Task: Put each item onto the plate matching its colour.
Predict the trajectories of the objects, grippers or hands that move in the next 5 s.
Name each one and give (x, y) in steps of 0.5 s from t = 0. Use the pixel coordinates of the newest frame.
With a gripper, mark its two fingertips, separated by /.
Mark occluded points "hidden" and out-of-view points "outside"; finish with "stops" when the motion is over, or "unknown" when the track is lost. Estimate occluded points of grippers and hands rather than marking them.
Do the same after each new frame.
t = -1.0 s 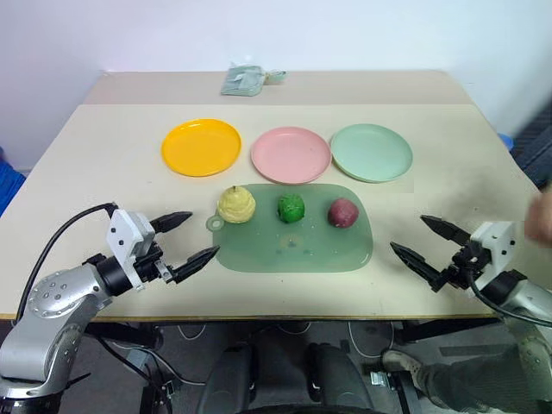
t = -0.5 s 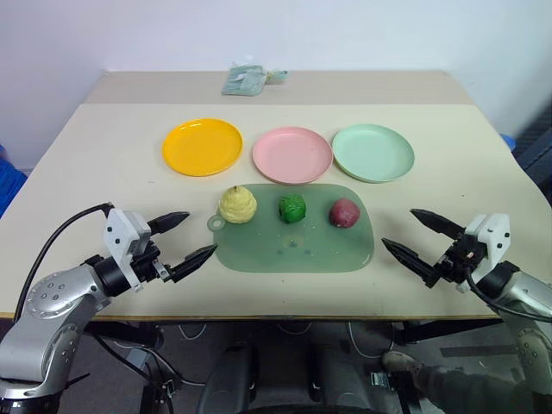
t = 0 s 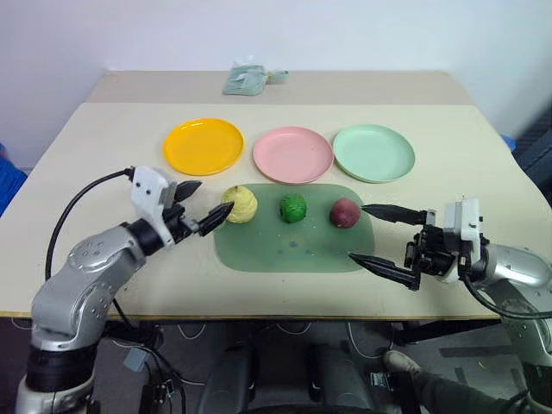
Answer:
pale yellow squash: (237, 204) (235, 199) (232, 181) (206, 145) (184, 134) (188, 148) (201, 154) stops
green round vegetable: (292, 208) (292, 208) (292, 208) (292, 208) (291, 208) (286, 207) (286, 207) (288, 205) (286, 205) (291, 191) (349, 120)
left gripper: (202, 182)/(234, 202) (214, 188)/(247, 199) (220, 171)/(251, 184) (194, 137)/(224, 146) (175, 131)/(206, 136) (184, 155)/(219, 162) (189, 204)/(215, 238) (188, 221)/(211, 263) (187, 221)/(212, 262) (186, 222)/(213, 261) (191, 206)/(220, 244)
right gripper: (361, 207)/(348, 254) (342, 199)/(331, 247) (343, 196)/(331, 243) (340, 189)/(326, 234) (330, 175)/(314, 219) (317, 166)/(299, 205) (288, 186)/(269, 220) (292, 187)/(273, 216) (292, 188)/(273, 216) (296, 179)/(278, 201) (355, 110)/(336, 126)

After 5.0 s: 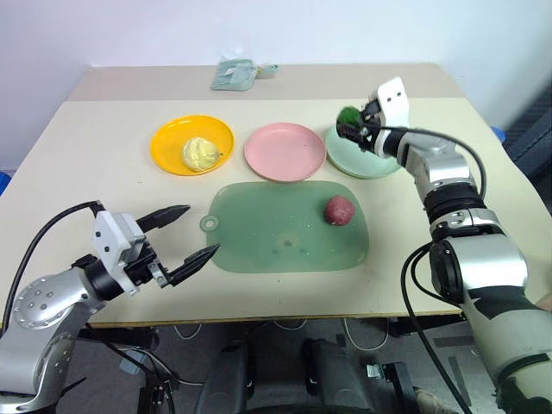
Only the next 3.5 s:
green round vegetable: (349, 120) (358, 142) (361, 160) (361, 160) (361, 160) hidden hidden hidden
reddish-purple round fruit: (339, 210) (343, 211) (342, 211) (342, 211) (342, 211) (326, 191) (309, 171) (307, 160)
left gripper: (191, 206)/(220, 244) (222, 188)/(249, 224) (254, 169)/(278, 202) (212, 215)/(225, 255) (216, 218)/(229, 263) (200, 210)/(223, 247) (184, 201)/(217, 230) (176, 203)/(214, 227)
right gripper: (355, 110)/(336, 126) (381, 118)/(357, 137) (401, 149)/(373, 173) (361, 180)/(336, 204) (351, 199)/(327, 220) (336, 169)/(311, 189) (321, 138)/(295, 157) (328, 134)/(304, 157)

